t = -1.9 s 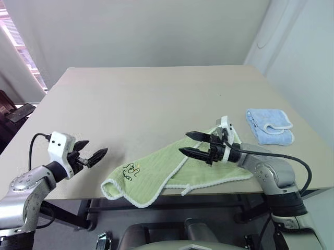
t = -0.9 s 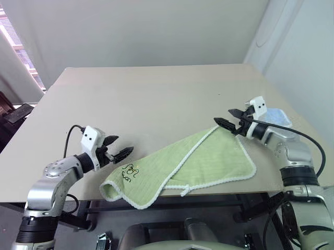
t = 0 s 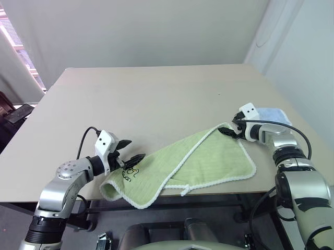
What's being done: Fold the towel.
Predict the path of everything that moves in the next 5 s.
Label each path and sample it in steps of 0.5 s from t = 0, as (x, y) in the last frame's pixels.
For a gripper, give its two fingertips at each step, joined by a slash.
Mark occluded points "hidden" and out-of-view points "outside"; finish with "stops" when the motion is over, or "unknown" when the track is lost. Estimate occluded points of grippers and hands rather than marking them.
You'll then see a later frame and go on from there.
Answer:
green towel: (182, 165) (182, 165) (182, 159) (184, 146) (183, 130) (181, 125) (183, 123) (184, 122) (186, 121) (187, 120) (185, 127)
left gripper: (132, 141)/(146, 154) (131, 140)/(146, 153) (126, 144)/(140, 158) (128, 144)/(141, 162) (136, 143)/(147, 161) (151, 147)/(161, 169) (161, 154)/(168, 177) (167, 160)/(173, 183) (172, 165)/(176, 189) (170, 171)/(172, 177) (142, 141)/(143, 143)
right gripper: (231, 121)/(218, 129) (225, 122)/(220, 127) (219, 106)/(216, 108) (224, 84)/(221, 85) (221, 62)/(219, 64) (220, 54)/(218, 56) (220, 51)/(218, 53) (220, 53)/(218, 55) (220, 55)/(218, 56) (222, 56)/(220, 58) (227, 65)/(225, 66)

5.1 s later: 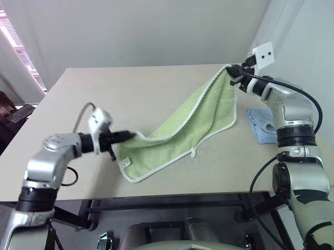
green towel: (185, 129) (175, 102) (163, 90) (160, 122) (158, 154) (158, 160) (158, 154) (158, 150) stops
left gripper: (135, 133)/(136, 135) (111, 79)/(112, 81) (98, 68)/(99, 70) (93, 116)/(94, 118) (89, 163)/(89, 165) (84, 168)/(85, 170) (89, 145)/(90, 147) (99, 138)/(99, 140) (102, 133)/(109, 138) (109, 131)/(120, 140) (123, 139)/(135, 151)
right gripper: (228, 67)/(226, 68) (237, 61)/(236, 63) (233, 74)/(232, 77) (232, 119)/(231, 121) (231, 163)/(230, 165) (237, 170)/(235, 173) (228, 149)/(225, 151) (221, 137)/(219, 139) (222, 134)/(218, 135) (227, 138)/(222, 135) (230, 156)/(223, 147)

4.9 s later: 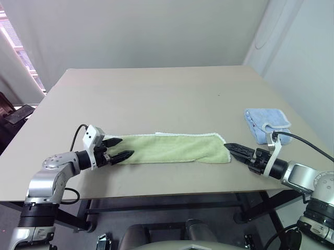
green towel: (159, 148) (158, 149) (156, 149) (160, 149) (161, 149) (149, 147) (142, 149) stops
left gripper: (123, 140)/(135, 151) (126, 139)/(137, 151) (125, 141)/(137, 152) (123, 141)/(135, 153) (121, 141)/(133, 152) (120, 141)/(133, 152) (119, 141)/(132, 152) (113, 139)/(127, 150) (103, 135)/(118, 144) (107, 129)/(122, 139) (142, 128)/(147, 134)
right gripper: (230, 153)/(223, 144) (227, 165)/(221, 156) (224, 161)/(218, 152) (231, 156)/(228, 152) (232, 144)/(230, 142) (188, 140)/(186, 140) (156, 151)/(154, 152) (147, 149)/(145, 152) (155, 130)/(148, 139) (153, 133)/(146, 144) (162, 131)/(160, 136)

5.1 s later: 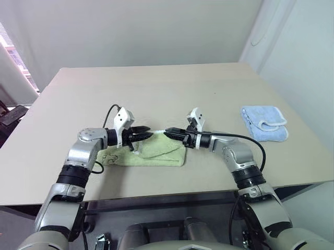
green towel: (139, 150) (140, 151) (139, 151) (139, 151) (138, 151) (138, 150) (139, 150) (139, 150) (139, 149) (147, 146) (159, 145)
left gripper: (150, 128)/(153, 133) (157, 147)/(158, 149) (144, 138)/(147, 143) (100, 148)/(111, 151) (93, 158)/(95, 158) (97, 163)/(100, 159) (94, 163)/(102, 151) (100, 161)/(106, 152) (104, 148)/(105, 146) (123, 137)/(124, 135) (153, 136)/(154, 136)
right gripper: (165, 130)/(163, 133) (164, 145)/(162, 147) (165, 138)/(161, 144) (157, 133)/(151, 145) (153, 134)/(145, 146) (152, 134)/(144, 144) (155, 132)/(146, 143) (158, 132)/(149, 142) (161, 132)/(153, 143) (172, 132)/(164, 143) (187, 134)/(178, 143)

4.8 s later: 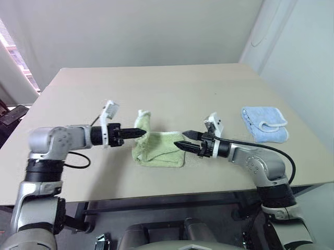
green towel: (157, 145) (161, 146) (163, 146) (162, 146) (164, 147) (165, 148) (165, 148) (165, 147) (163, 147) (161, 147) (160, 146)
left gripper: (146, 133)/(147, 132) (165, 142)/(165, 143) (169, 141)/(176, 151) (168, 126)/(174, 137) (158, 124)/(160, 128) (163, 143)/(164, 144) (164, 140)/(165, 141) (150, 136)/(151, 137) (146, 138)/(147, 139) (145, 142)/(147, 143) (142, 144)/(144, 146)
right gripper: (182, 133)/(174, 143) (194, 135)/(184, 143) (198, 136)/(187, 144) (200, 127)/(189, 134) (171, 129)/(168, 132) (171, 144)/(170, 146) (175, 144)/(174, 145) (184, 141)/(182, 141) (183, 150)/(179, 145) (179, 157)/(173, 149) (176, 157)/(169, 148)

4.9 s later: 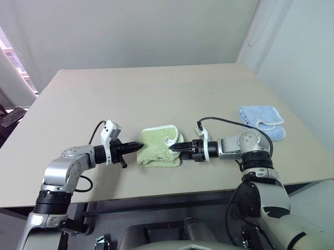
green towel: (160, 146) (160, 146) (160, 146) (160, 146) (162, 146) (165, 145) (166, 145) (166, 145) (143, 136) (99, 115) (71, 126)
left gripper: (143, 144)/(144, 145) (136, 144)/(143, 149) (131, 144)/(141, 150) (135, 148)/(143, 150) (146, 157)/(152, 149) (153, 159)/(160, 147) (154, 155)/(159, 147) (156, 151)/(158, 147) (132, 138)/(134, 136) (92, 115)/(93, 113) (67, 134)/(68, 132)
right gripper: (176, 157)/(169, 148) (176, 156)/(169, 148) (176, 157)/(168, 149) (178, 152)/(172, 145) (183, 142)/(180, 135) (185, 138)/(183, 132) (187, 142)/(185, 136) (189, 146)/(187, 141) (189, 144)/(188, 139) (186, 144)/(184, 140) (182, 146)/(181, 142)

